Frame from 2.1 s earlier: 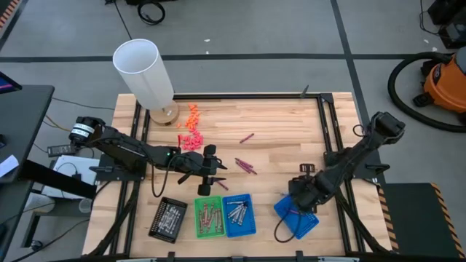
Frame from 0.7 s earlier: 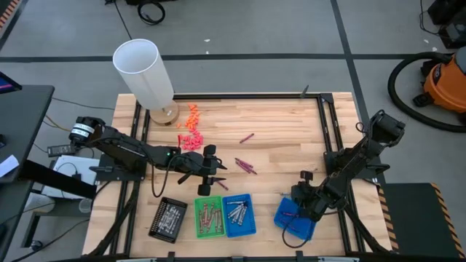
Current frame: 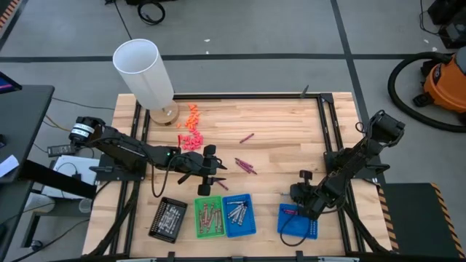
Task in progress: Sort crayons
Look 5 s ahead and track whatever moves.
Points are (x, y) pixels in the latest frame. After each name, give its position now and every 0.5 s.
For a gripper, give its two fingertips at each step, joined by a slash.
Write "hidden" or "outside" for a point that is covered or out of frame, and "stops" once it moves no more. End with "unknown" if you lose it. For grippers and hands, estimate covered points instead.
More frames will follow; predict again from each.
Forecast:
purple crayon: (222, 185) (222, 185) (222, 185) (222, 185) (222, 185) (222, 185) (222, 185) (222, 185) (223, 183) (227, 181) (232, 179)
robot's left gripper: (227, 170)/(226, 179) (227, 170)/(226, 179) (226, 172)/(225, 181) (227, 172)/(225, 181) (227, 172)/(226, 181) (226, 169)/(226, 180) (217, 174)/(215, 184) (220, 176)/(218, 184) (218, 179)/(217, 180) (220, 177)/(220, 177) (223, 179)/(223, 179)
robot's right gripper: (293, 194)/(293, 190) (291, 190)/(292, 189) (284, 187)/(284, 186) (267, 196)/(266, 194) (248, 208)/(247, 207) (241, 212)/(238, 208) (241, 193)/(240, 187) (248, 192)/(246, 187) (249, 193)/(248, 187) (253, 189)/(252, 183) (250, 185)/(249, 180)

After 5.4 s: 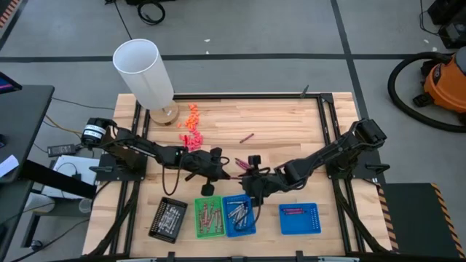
purple crayon: (235, 178) (239, 176) (240, 176) (260, 186) (285, 198) (299, 214) (299, 223) (300, 228) stops
robot's left gripper: (229, 177)/(229, 178) (233, 176)/(233, 177) (233, 176)/(233, 176) (234, 172)/(233, 181) (234, 172)/(232, 181) (234, 171)/(233, 180) (233, 171)/(232, 181) (233, 171)/(231, 181) (229, 180)/(227, 189) (224, 179)/(223, 187) (223, 179)/(222, 187)
robot's right gripper: (239, 182)/(239, 176) (239, 180)/(239, 174) (240, 176)/(240, 174) (257, 185)/(257, 183) (290, 198)/(290, 196) (301, 215)/(301, 212) (297, 213)/(298, 208) (282, 190)/(282, 185) (267, 170)/(267, 165) (251, 159)/(252, 154) (244, 147)/(245, 140)

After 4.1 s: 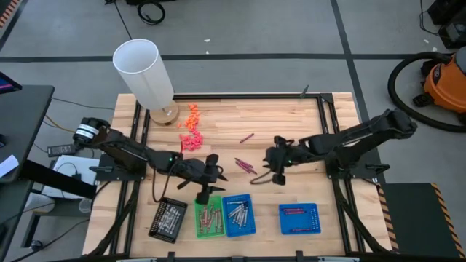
purple crayon: (247, 138) (247, 138) (247, 138) (248, 138) (244, 147) (241, 156) (249, 175) hidden (294, 214) (294, 215) (298, 225)
robot's left gripper: (228, 181)/(226, 189) (224, 179)/(223, 187) (223, 179)/(222, 187) (223, 179)/(222, 186) (222, 179)/(221, 186) (222, 173)/(221, 181) (225, 166)/(225, 178) stops
robot's right gripper: (264, 167)/(264, 162) (249, 155)/(250, 150) (245, 146)/(246, 139) (246, 142)/(247, 134) (251, 147)/(251, 145) (246, 156)/(246, 154) (249, 176)/(248, 175) (275, 199)/(275, 198) (298, 219)/(298, 217) (299, 213)/(300, 209) (274, 192)/(275, 187)

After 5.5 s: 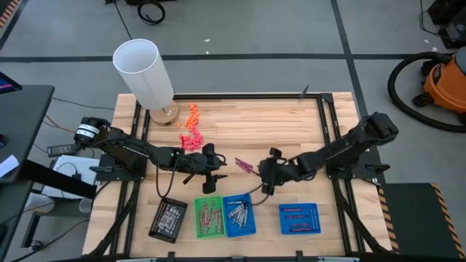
purple crayon: (244, 162) (244, 162) (244, 162) (248, 163) (253, 164) (268, 175) (289, 194) (304, 211) (300, 217) stops
robot's right gripper: (256, 175)/(258, 168) (249, 163)/(251, 156) (247, 165)/(249, 158) (249, 162)/(250, 159) (256, 161)/(256, 160) (268, 179)/(268, 177) (292, 203)/(292, 201) (302, 215)/(302, 212) (289, 201)/(289, 197) (265, 182)/(265, 177) (251, 170)/(252, 163)

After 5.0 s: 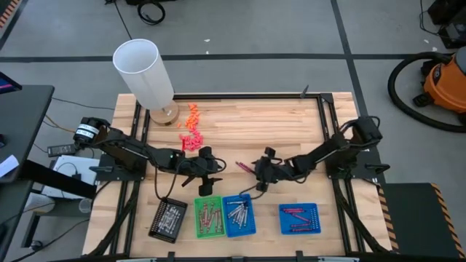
purple crayon: (248, 168) (249, 167) (249, 168) (252, 168) (258, 174) (268, 189) (283, 205) (296, 219) (297, 223) stops
robot's left gripper: (222, 168)/(222, 179) (221, 168)/(222, 179) (221, 169)/(221, 179) (217, 175)/(216, 186) (217, 176)/(216, 186) (217, 175)/(217, 186) (217, 175)/(217, 186) (217, 175)/(217, 186) (217, 175)/(217, 186) (212, 173)/(213, 183) (200, 169)/(199, 179)
robot's right gripper: (251, 170)/(252, 163) (246, 167)/(248, 160) (248, 167)/(250, 161) (250, 166)/(251, 165) (254, 169)/(254, 168) (272, 198)/(272, 196) (296, 216)/(295, 214) (287, 209)/(287, 204) (263, 188)/(264, 184) (243, 178)/(245, 172) (240, 172)/(243, 165)

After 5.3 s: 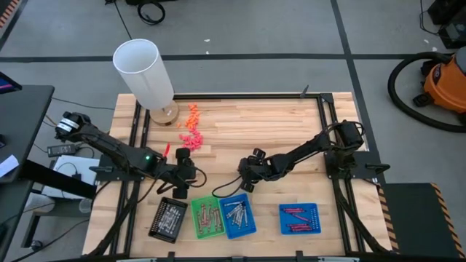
purple crayon: (242, 171) (250, 176) (272, 191) (293, 208) (295, 218) (295, 221) stops
robot's left gripper: (197, 169)/(197, 180) (197, 170)/(197, 181) (202, 171)/(200, 183) (204, 170)/(203, 182) (199, 160)/(198, 172) (187, 149)/(188, 160) (175, 137)/(177, 145) (176, 134)/(177, 138) (181, 147)/(181, 148) stops
robot's right gripper: (243, 170)/(245, 166) (250, 170)/(250, 169) (267, 188)/(267, 187) (292, 214)/(292, 213) (292, 207)/(292, 202) (283, 179)/(283, 175) (284, 153)/(284, 148) (295, 139)/(295, 135) (294, 131)/(295, 128) stops

